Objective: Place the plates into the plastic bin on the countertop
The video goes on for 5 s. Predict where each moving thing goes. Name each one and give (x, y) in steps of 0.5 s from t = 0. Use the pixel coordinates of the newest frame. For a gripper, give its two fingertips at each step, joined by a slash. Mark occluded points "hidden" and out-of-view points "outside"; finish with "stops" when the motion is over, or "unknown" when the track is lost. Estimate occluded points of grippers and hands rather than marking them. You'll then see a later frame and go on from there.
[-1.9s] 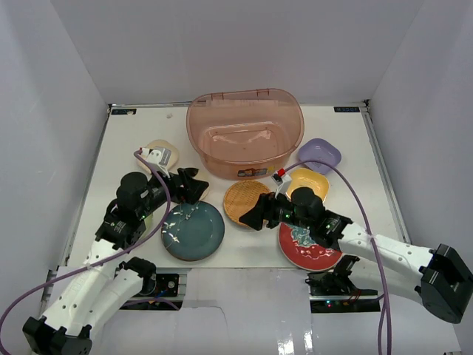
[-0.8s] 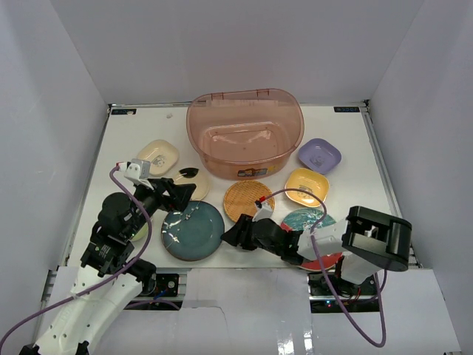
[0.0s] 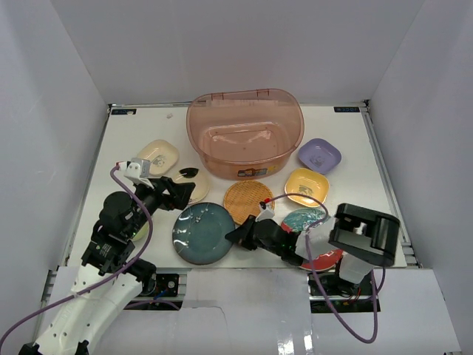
dark teal round plate: (204, 233) (222, 175) (247, 105) (241, 130) (242, 141) stops
red plate with teal flower: (311, 239) (311, 239) (311, 239) (311, 239) (311, 239) (311, 239) (311, 239) (310, 240) (290, 242) (265, 200) (260, 193)
robot's left gripper: (172, 178)/(194, 182) (163, 179)/(185, 178) (203, 207)/(217, 207) (229, 238)/(242, 240) (252, 243)/(268, 248) (266, 244)/(281, 247) (279, 238)/(289, 238) (281, 237)/(283, 237) (265, 234)/(266, 234) (236, 198)/(236, 197) (231, 191)/(232, 191)
robot's right gripper: (226, 235)/(226, 235) (249, 176)/(250, 176) (269, 108)/(269, 109) (259, 129)/(260, 129) (253, 134)/(265, 136) (247, 127)/(266, 128) (247, 123)/(265, 123) (256, 149)/(270, 149) (268, 172)/(281, 163) (284, 182)/(303, 178) (278, 195)/(295, 192)

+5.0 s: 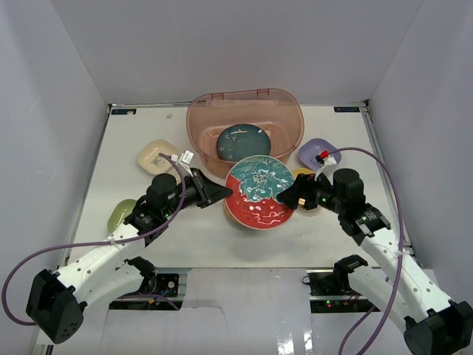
red plate with teal flower: (259, 192) (247, 175) (245, 123) (241, 133) (244, 135) (247, 139) (244, 141) (241, 142) stops
cream square plate: (157, 157) (157, 157) (157, 157) (157, 157) (157, 157) (157, 157) (157, 157) (157, 157) (160, 156) (159, 146) (167, 83)
robot's left gripper: (231, 190)/(232, 190) (212, 171)/(226, 169) (175, 170)/(197, 170) (175, 188)/(198, 187) (176, 189)/(199, 186) (173, 171)/(196, 164) (143, 168)/(160, 153) (140, 172)/(153, 158) (144, 172)/(150, 165) (145, 162)/(145, 162) (155, 92)/(155, 92)
robot's right gripper: (277, 195)/(293, 192) (272, 176)/(273, 176) (264, 123)/(265, 123) (259, 129)/(259, 130) (255, 131)/(266, 133) (252, 136)/(271, 136) (250, 139)/(269, 136) (251, 144)/(268, 137) (242, 138)/(259, 126) (331, 107)/(349, 111) (339, 152)/(351, 160)

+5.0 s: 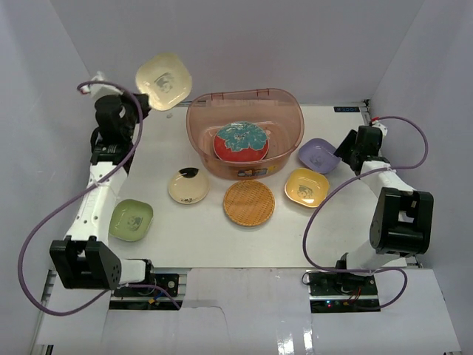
cream square plate: (163, 81) (222, 111) (250, 136) (245, 141) (244, 142) (243, 143) hidden hidden hidden hidden hidden
purple square plate: (319, 156) (320, 156) (325, 152) (308, 127) (258, 122) (242, 137) (242, 141) stops
green square plate: (131, 220) (131, 220) (131, 220) (131, 220) (131, 220) (131, 220) (131, 220) (133, 218) (130, 190) hidden (235, 107)
robot's left gripper: (147, 96)/(147, 96) (223, 118)/(223, 118) (232, 133)/(232, 133) (220, 135)/(234, 135) (179, 117)/(198, 110) (134, 186)/(151, 174) (134, 199)/(149, 188) (143, 204)/(150, 199) (145, 194)/(145, 194) (179, 120)/(179, 120) (249, 114)/(249, 114)
robot's right gripper: (339, 152)/(352, 159) (333, 162)/(340, 167) (343, 160)/(343, 160) (339, 105)/(339, 105) (272, 105)/(272, 105) (258, 130)/(258, 130) (249, 125)/(263, 124) (295, 153)/(311, 155) (314, 186)/(330, 192) (319, 191)/(331, 196) (323, 193)/(323, 193)

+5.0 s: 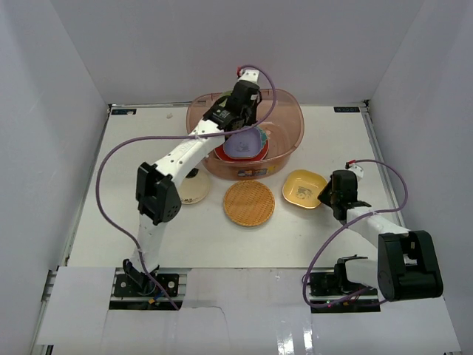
green square plate: (235, 107) (239, 132) (241, 138) (241, 138) (241, 138) (241, 139) (241, 140) (241, 140) (241, 140) hidden hidden
yellow square plate: (305, 189) (309, 173) (312, 159) (269, 121) (242, 122) (240, 135) stops
cream round plate with dark patch: (188, 186) (188, 186) (188, 186) (188, 186) (188, 186) (190, 184) (191, 184) (184, 176) (173, 143) (220, 124) (239, 125)
woven wicker plate: (249, 203) (249, 203) (249, 203) (249, 203) (249, 203) (249, 203) (249, 203) (249, 203) (247, 203) (258, 182) (272, 139)
robot's left gripper: (249, 114)/(249, 114) (249, 139)/(249, 139) (241, 140)/(255, 142) (206, 118)/(221, 115) (156, 193)/(169, 185) (170, 193)/(179, 184) (173, 196)/(178, 191) (167, 183)/(167, 183) (151, 156)/(151, 156) (201, 117)/(201, 117) (222, 127)/(222, 127)
robot's right gripper: (323, 193)/(323, 193) (328, 174)/(328, 174) (333, 160)/(333, 160) (289, 111)/(289, 111) (254, 117)/(254, 117) (247, 116)/(262, 116) (276, 172)/(291, 172) (270, 204)/(281, 209) (266, 209)/(267, 209) (277, 194)/(277, 194) (295, 146)/(296, 146)

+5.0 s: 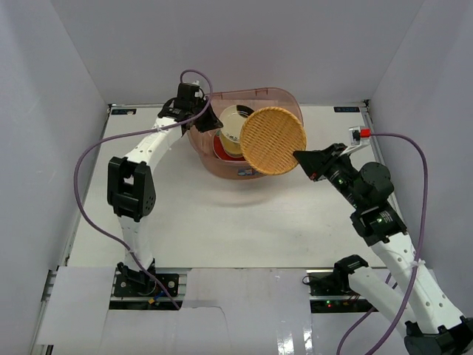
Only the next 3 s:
cream round plate with dark patch: (239, 124) (239, 137) stops
woven wicker plate: (273, 141) (262, 121) (247, 121) (238, 131) (230, 136) stops
robot's left gripper: (222, 125)/(222, 125) (213, 140)/(230, 133) (194, 115)/(215, 107) (178, 146)/(200, 140) (172, 154)/(194, 149) (172, 138)/(195, 136) (155, 145)/(179, 147)
robot's right gripper: (295, 151)/(295, 151) (282, 129)/(283, 130) (264, 125)/(264, 125) (253, 134)/(254, 135) (249, 131)/(259, 138) (254, 119)/(271, 123) (345, 152)/(370, 150)

